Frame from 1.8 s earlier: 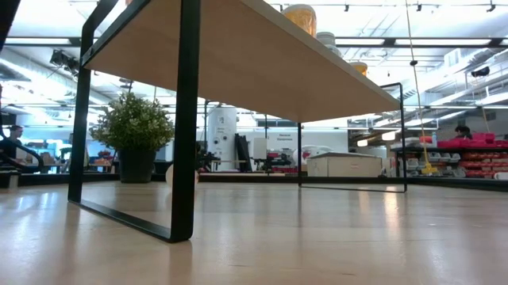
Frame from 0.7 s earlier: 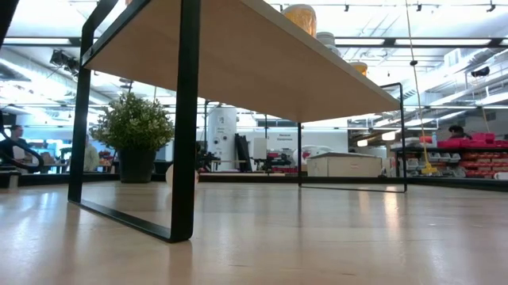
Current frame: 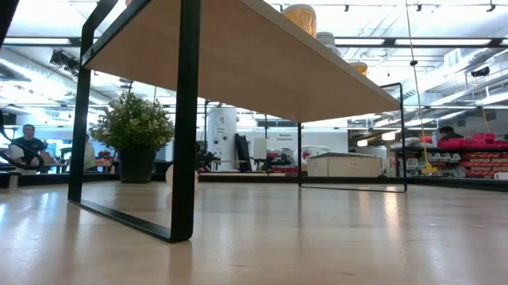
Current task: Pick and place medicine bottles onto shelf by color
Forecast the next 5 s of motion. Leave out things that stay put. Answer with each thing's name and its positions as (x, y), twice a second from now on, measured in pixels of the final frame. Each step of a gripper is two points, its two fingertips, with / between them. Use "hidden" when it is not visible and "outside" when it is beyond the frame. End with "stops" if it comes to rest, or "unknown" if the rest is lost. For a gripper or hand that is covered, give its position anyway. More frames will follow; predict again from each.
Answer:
robot's left gripper: outside outside outside outside outside (221, 18)/(218, 10) (186, 54)/(183, 49) (168, 111)/(164, 106) (173, 134)/(166, 121) (183, 136)/(153, 137) (181, 145)/(146, 154)

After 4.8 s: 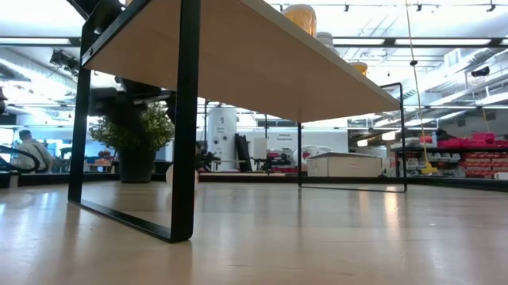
amber pill bottle with white cap: (182, 177) (182, 177) (182, 177) (176, 177) (174, 177) (176, 177) (190, 165) (204, 147) (214, 116) hidden hidden
robot's left gripper: (185, 135)/(149, 144) (196, 149)/(164, 161) (192, 160)/(157, 172) (192, 171)/(157, 182) (191, 175)/(158, 185) (187, 176)/(163, 183) (199, 165)/(180, 173) (209, 148)/(194, 154) (219, 118)/(207, 122) (245, 56)/(240, 57) (253, 17)/(253, 15)

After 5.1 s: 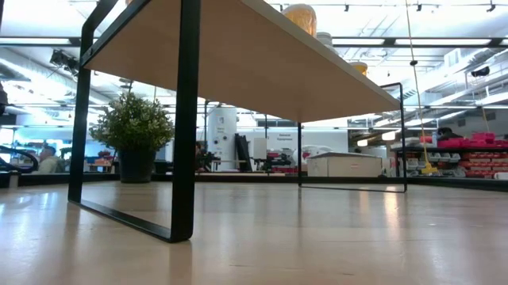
robot's left gripper: (253, 18)/(252, 16) (253, 17)/(253, 15) (254, 16)/(255, 13) (257, 12)/(258, 10) (258, 10)/(260, 7) (262, 5)/outside outside stops
robot's right gripper: outside outside outside/(276, 10) outside/(275, 10) outside/(273, 8) stops

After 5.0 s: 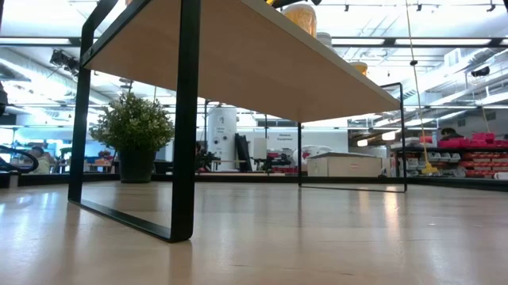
amber pill bottle with white cap: (263, 3) (264, 2) (264, 2) (268, 0) (277, 1) (275, 1) hidden hidden hidden hidden hidden
robot's left gripper: outside outside outside (259, 2)/(262, 5) (252, 7)/(255, 12) outside outside outside outside stops
robot's right gripper: outside/(271, 7) outside/(269, 4) outside/(270, 4) outside outside/(287, 4) outside/(285, 2) outside outside outside outside outside

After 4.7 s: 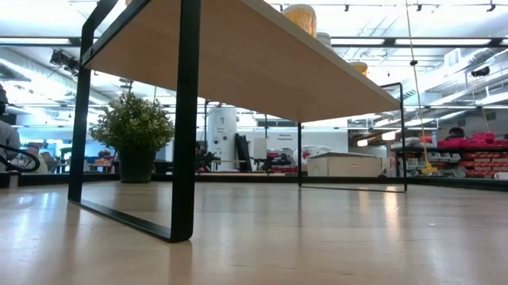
robot's right gripper: outside outside outside outside outside outside outside outside/(198, 19) (188, 15)/(196, 33) (186, 30)/(195, 46) (197, 40)/(206, 55)

